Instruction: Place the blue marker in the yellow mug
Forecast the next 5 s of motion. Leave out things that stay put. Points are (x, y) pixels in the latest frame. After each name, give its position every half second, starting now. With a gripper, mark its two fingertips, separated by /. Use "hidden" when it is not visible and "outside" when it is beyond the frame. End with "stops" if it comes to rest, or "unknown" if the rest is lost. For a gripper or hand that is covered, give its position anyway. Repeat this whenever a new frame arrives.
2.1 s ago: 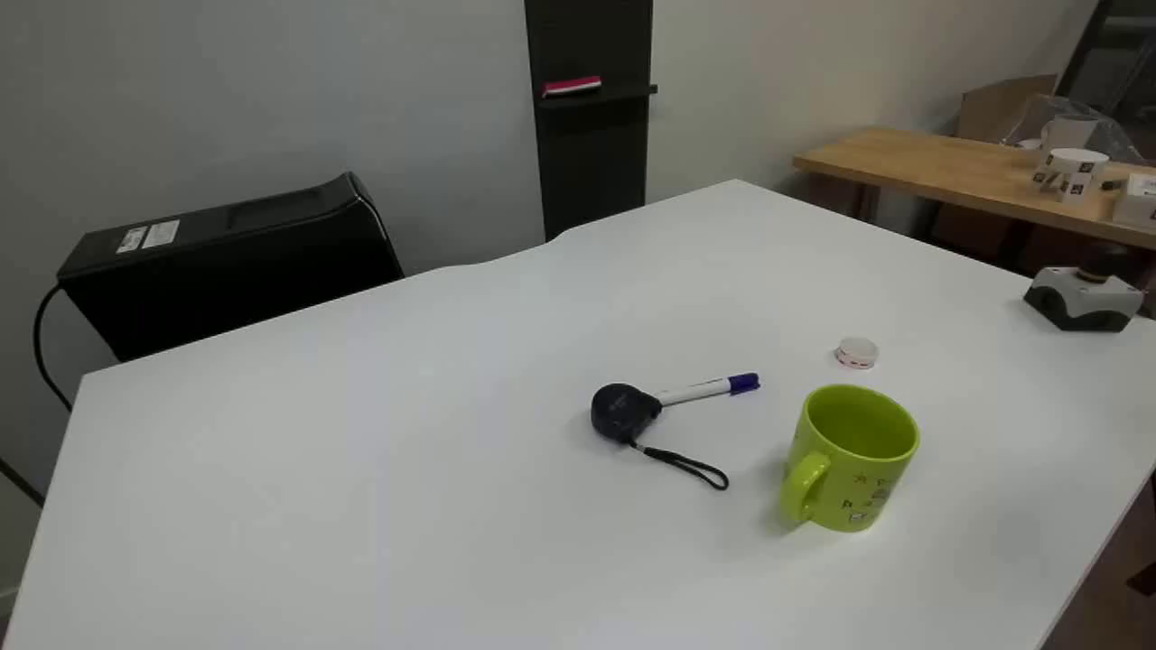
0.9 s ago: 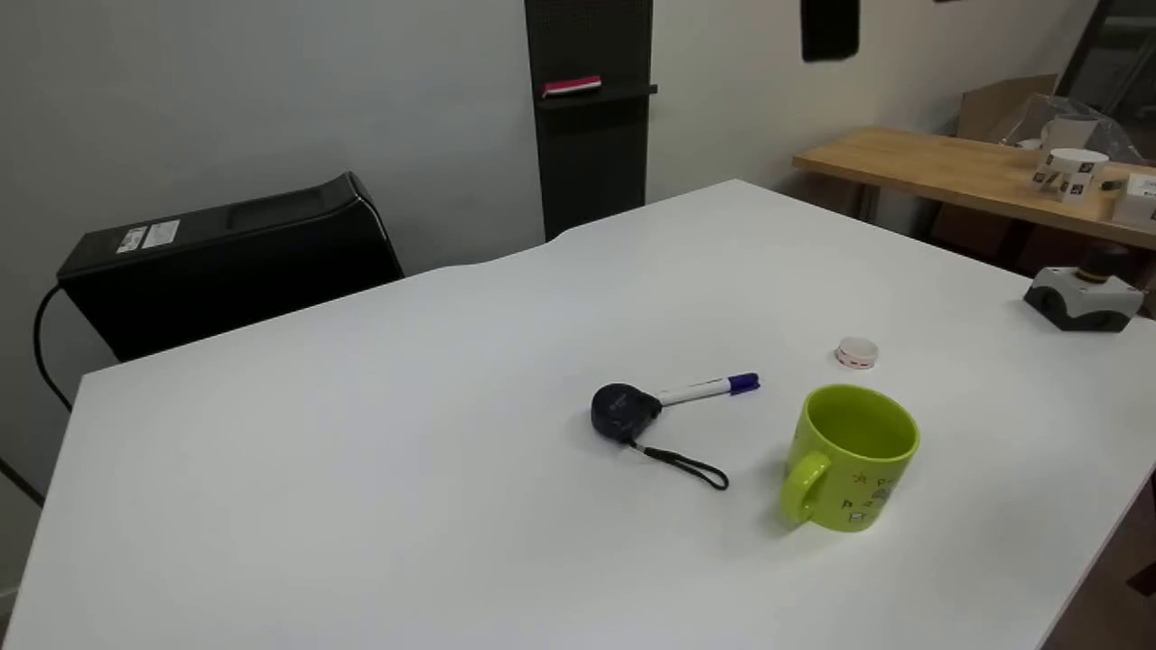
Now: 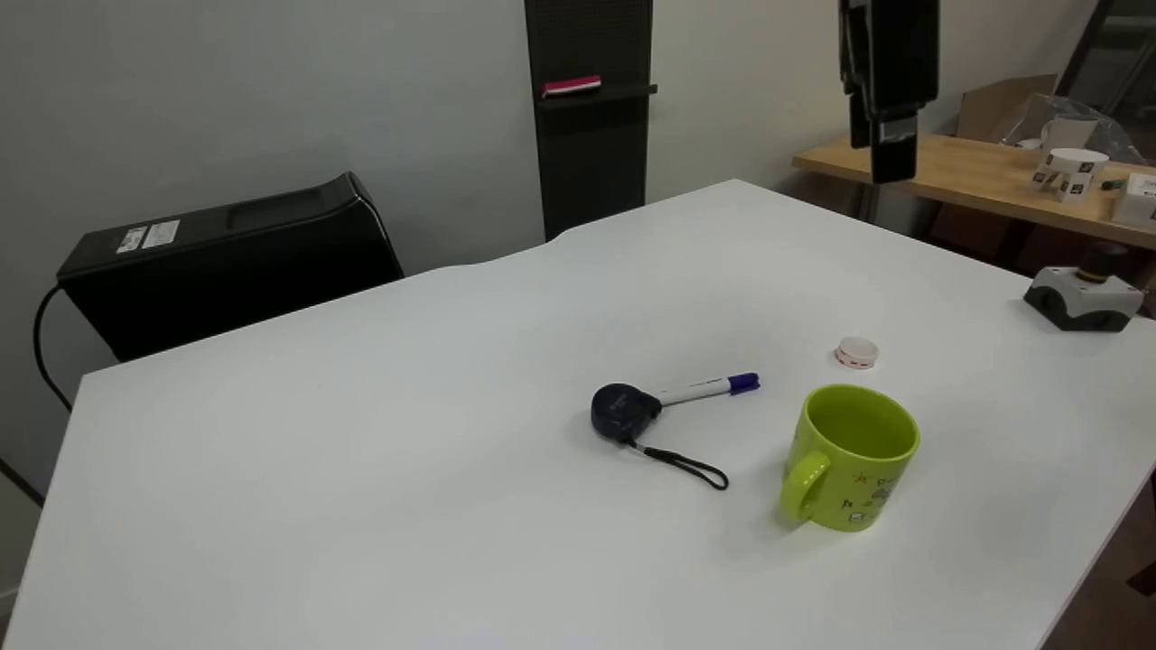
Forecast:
gripper: (865, 145)/(888, 177) (861, 139)/(901, 164) (860, 139)/(901, 164) (862, 151)/(912, 182) (808, 187)/(856, 228) (786, 234)/(823, 277) (761, 268)/(794, 308) (723, 294)/(756, 333) (712, 332)/(744, 374) (703, 335)/(723, 386) (712, 346)/(730, 401)

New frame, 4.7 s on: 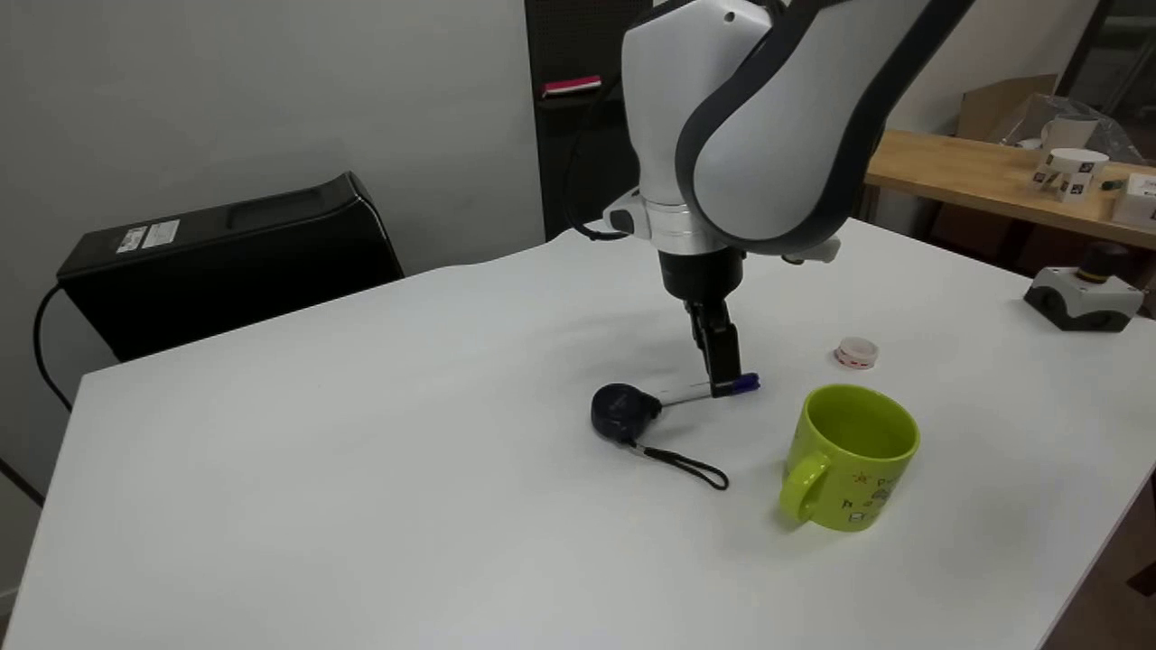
blue-capped white marker: (706, 390) (706, 390) (706, 390) (706, 390) (706, 390) (706, 389) (703, 384) (701, 378) (711, 366) (744, 333) (797, 287)
gripper: (702, 340)/(720, 393) (720, 347)/(738, 402) (726, 361)/(747, 418) (737, 361)/(764, 415) (747, 352)/(779, 400) (719, 355)/(747, 404) (694, 366)/(720, 414) (693, 365)/(708, 393) (715, 360)/(718, 369) (755, 340)/(757, 349) (803, 284)/(804, 291)

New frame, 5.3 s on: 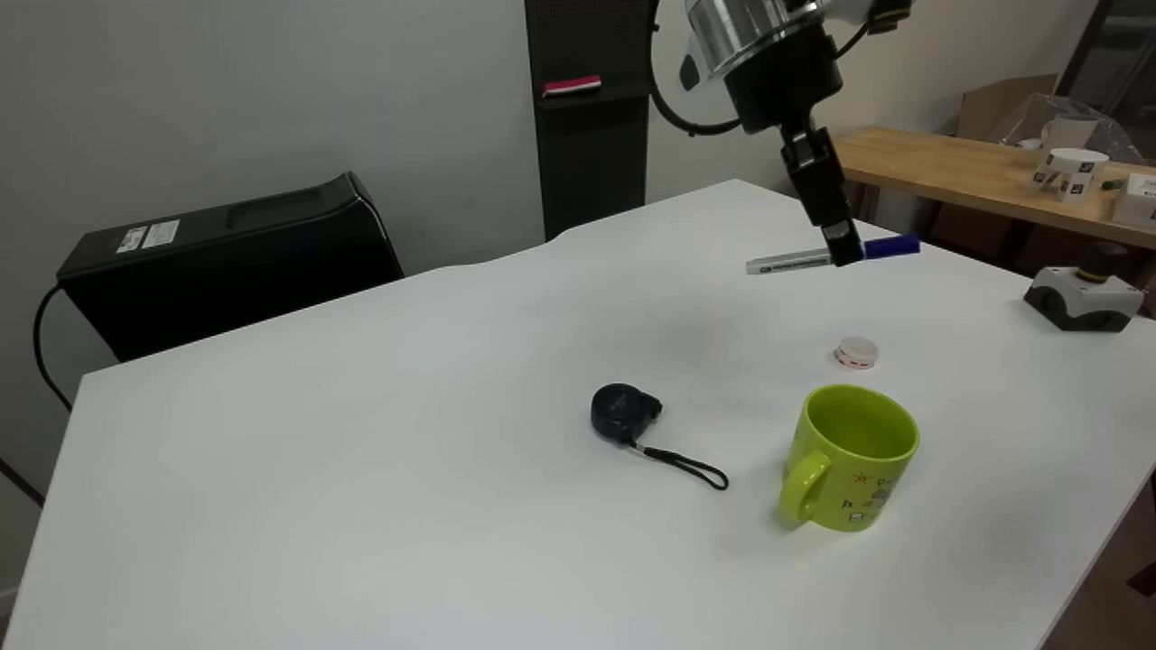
blue-capped white marker: (836, 255) (850, 251) (844, 261) (860, 242) (912, 253) (987, 304) (1011, 338) (958, 349) (906, 360) (870, 382) (870, 401)
gripper: (848, 256)/(849, 262) (865, 255)/(861, 256) (850, 279)/(841, 274) (870, 251)/(858, 238) (929, 270)/(914, 256) (1020, 333)/(1003, 318) (1037, 360)/(1019, 346) (985, 360)/(968, 348) (919, 375)/(903, 364) (868, 387)/(853, 376) (872, 439)/(855, 429)

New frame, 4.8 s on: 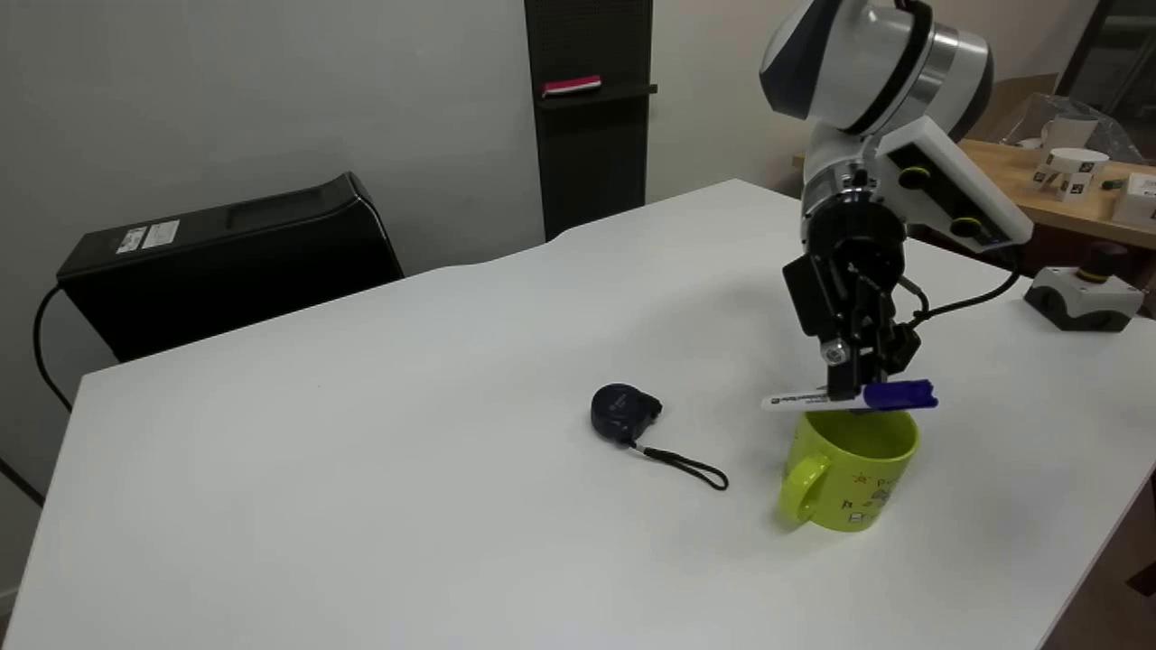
blue-capped white marker: (853, 397) (897, 407) (939, 402) (957, 411) (970, 423) (983, 414) (988, 410) (975, 408) (943, 410) (922, 410) (894, 441)
gripper: (865, 414)/(849, 403) (902, 453)/(886, 443) (965, 407)/(949, 397) (969, 426)/(953, 416) (985, 439)/(969, 429) (1005, 423)/(989, 413) (1004, 425)/(987, 415) (992, 422)/(976, 412) (958, 425)/(942, 415) (936, 423)/(921, 413) (936, 427)/(890, 397)

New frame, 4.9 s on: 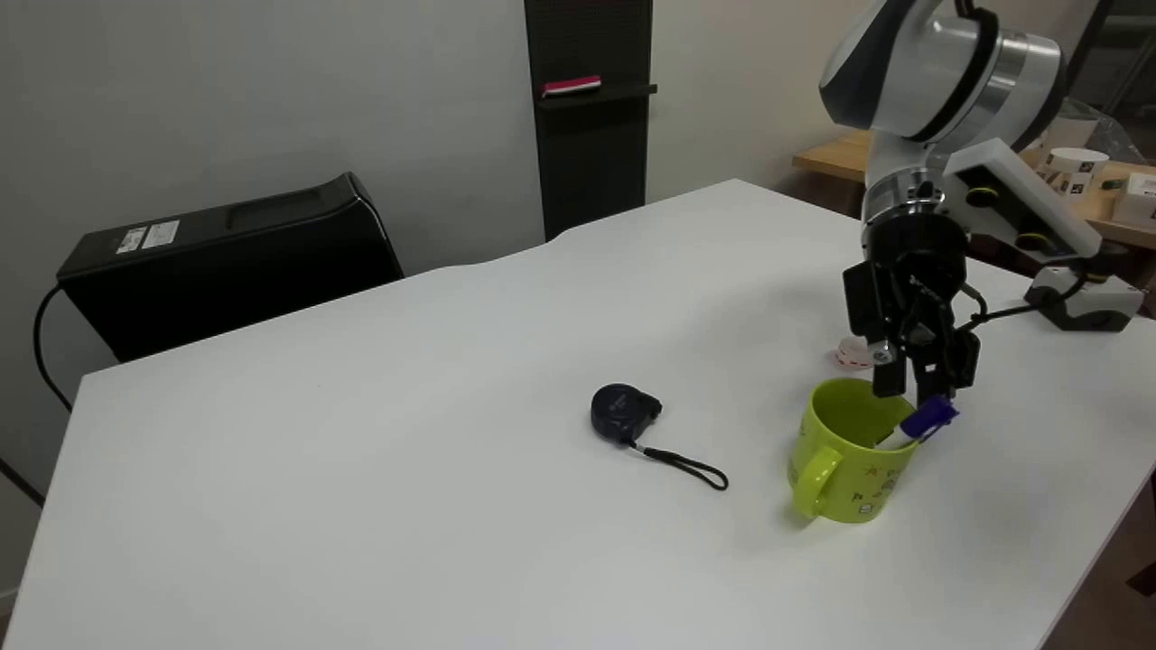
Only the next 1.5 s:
gripper: (934, 427)/(894, 400) (938, 407)/(870, 369) (939, 333)/(886, 325) (932, 308)/(903, 340)

